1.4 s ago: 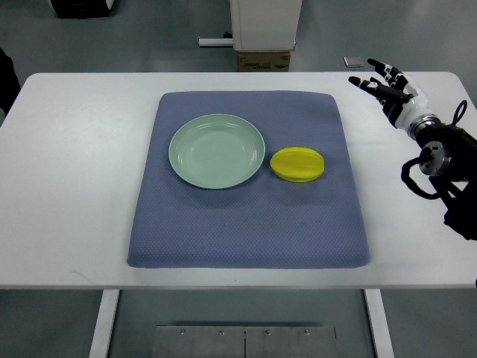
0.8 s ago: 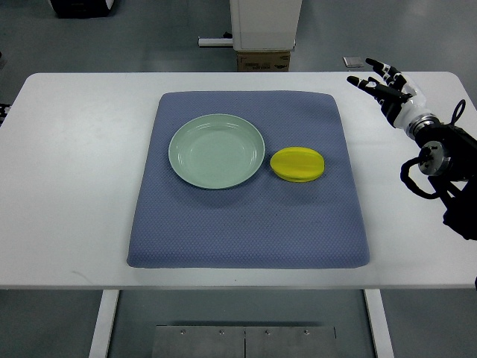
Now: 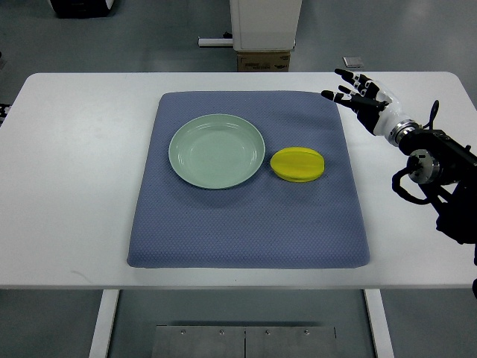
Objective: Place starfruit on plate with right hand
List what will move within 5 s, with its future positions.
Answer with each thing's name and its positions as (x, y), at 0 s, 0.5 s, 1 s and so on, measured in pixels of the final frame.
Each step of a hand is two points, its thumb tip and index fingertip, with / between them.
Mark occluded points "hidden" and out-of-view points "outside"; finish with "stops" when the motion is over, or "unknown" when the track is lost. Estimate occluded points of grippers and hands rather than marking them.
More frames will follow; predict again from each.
yellow starfruit: (297, 164) (297, 164) (297, 164) (297, 164) (297, 164) (297, 164) (298, 160) (299, 148) (283, 129) (254, 125) (242, 132)
five-fingered robot hand: (322, 93)/(335, 71) (315, 97)/(326, 72) (308, 101)/(317, 73) (286, 141)/(282, 103) (282, 170)/(272, 129) (284, 176)/(274, 140) (286, 168)/(277, 138) (285, 145)/(277, 123) (267, 121)/(259, 101) (236, 116)/(230, 96) (223, 125)/(218, 105)

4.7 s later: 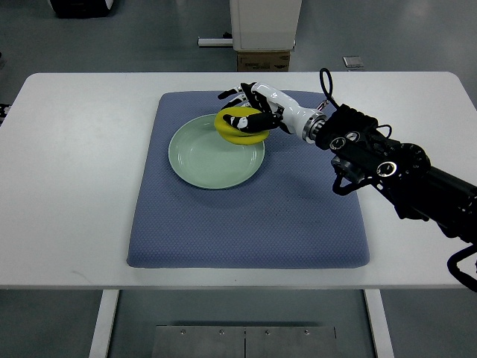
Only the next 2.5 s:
yellow starfruit: (242, 125) (242, 137) (237, 148) stops
five-fingered robot hand: (224, 117)/(218, 97) (222, 130)/(217, 110) (217, 142)/(210, 122) (220, 133)/(218, 103) (224, 124)/(225, 84) (279, 98)/(295, 72)

